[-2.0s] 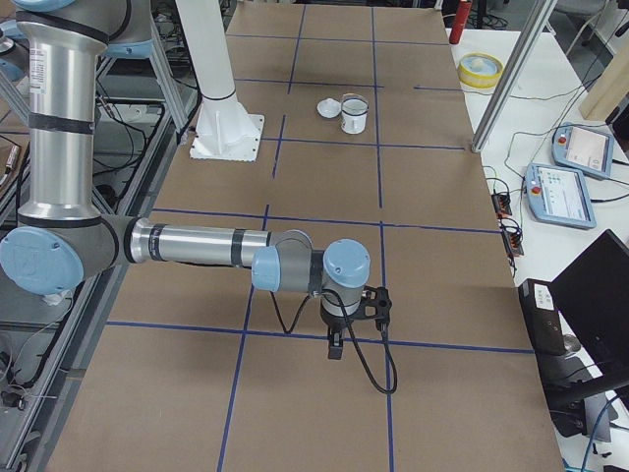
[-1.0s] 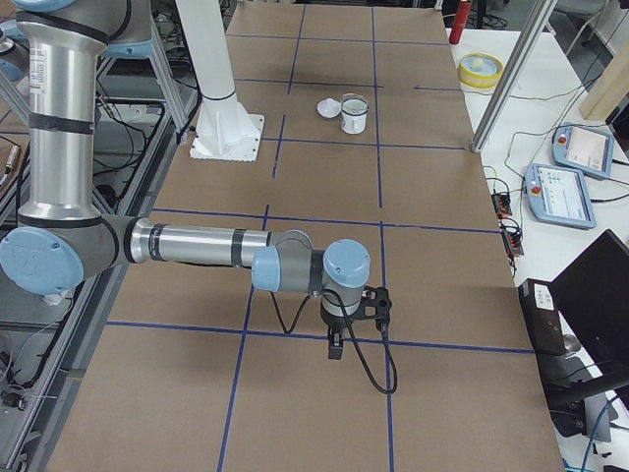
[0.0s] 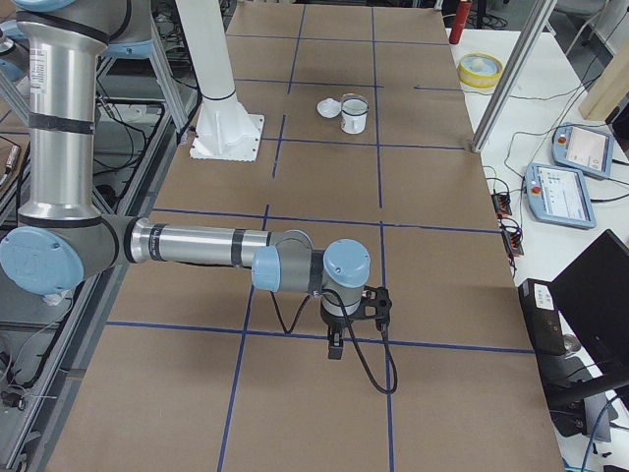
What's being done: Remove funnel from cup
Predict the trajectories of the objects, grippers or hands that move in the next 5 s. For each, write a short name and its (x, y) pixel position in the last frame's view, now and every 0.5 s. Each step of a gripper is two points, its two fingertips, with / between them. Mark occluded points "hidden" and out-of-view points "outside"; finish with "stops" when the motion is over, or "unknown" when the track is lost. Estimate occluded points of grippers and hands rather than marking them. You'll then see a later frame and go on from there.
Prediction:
clear glass funnel: (354, 103) (354, 103) (354, 103) (354, 103) (352, 101) (350, 96) (354, 89) (374, 76) (400, 75) (415, 83) (412, 92)
robot's left gripper: outside (383, 48)/(385, 52) (371, 84)/(378, 93) (360, 105)/(367, 117) (356, 111)/(361, 121) (357, 116)/(357, 117) (351, 98)/(351, 98) (376, 76)/(377, 77) (412, 69)/(413, 69) (427, 79)/(428, 79) (417, 94)/(418, 94)

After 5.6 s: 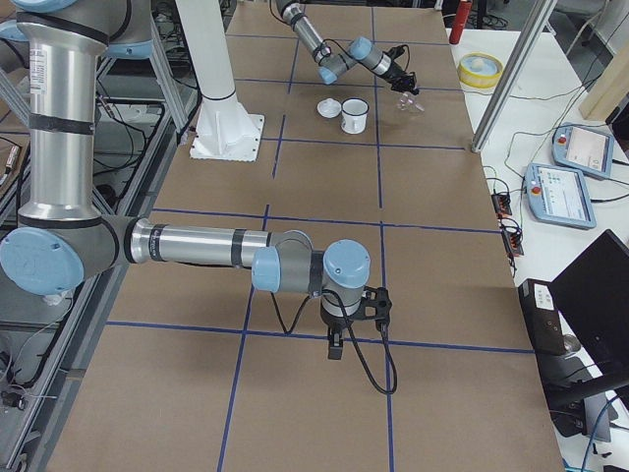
robot's left gripper: (415, 97)/(416, 96) (408, 93)/(419, 89) (380, 70)/(390, 74) (357, 61)/(360, 71) (339, 81)/(339, 93) (337, 92)/(336, 102) (332, 98)/(331, 107) (330, 99)/(329, 108) (329, 101)/(328, 108) (329, 103)/(329, 107) (328, 91)/(327, 95)

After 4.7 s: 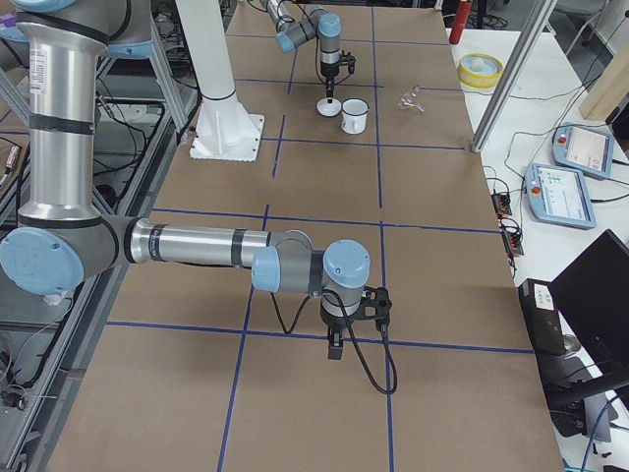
white lid with knob: (328, 106) (337, 99) (347, 92) (353, 90) (354, 94) (356, 99) stops
robot's left gripper: (329, 101)/(328, 105) (332, 80)/(332, 84) (344, 75)/(345, 80) (354, 88)/(355, 93) (356, 94)/(357, 99) (356, 95)/(357, 100) stops

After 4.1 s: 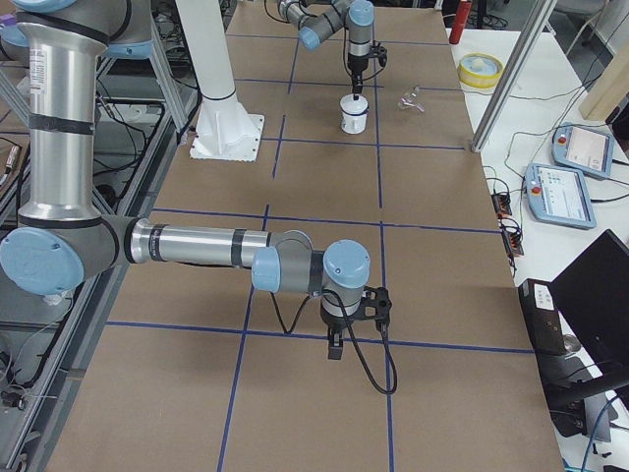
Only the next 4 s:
robot's left gripper: (353, 98)/(354, 103) (353, 98)/(354, 103) (353, 98)/(354, 103) (353, 90)/(355, 102) (364, 67)/(363, 79) (385, 14)/(377, 26) outside outside outside

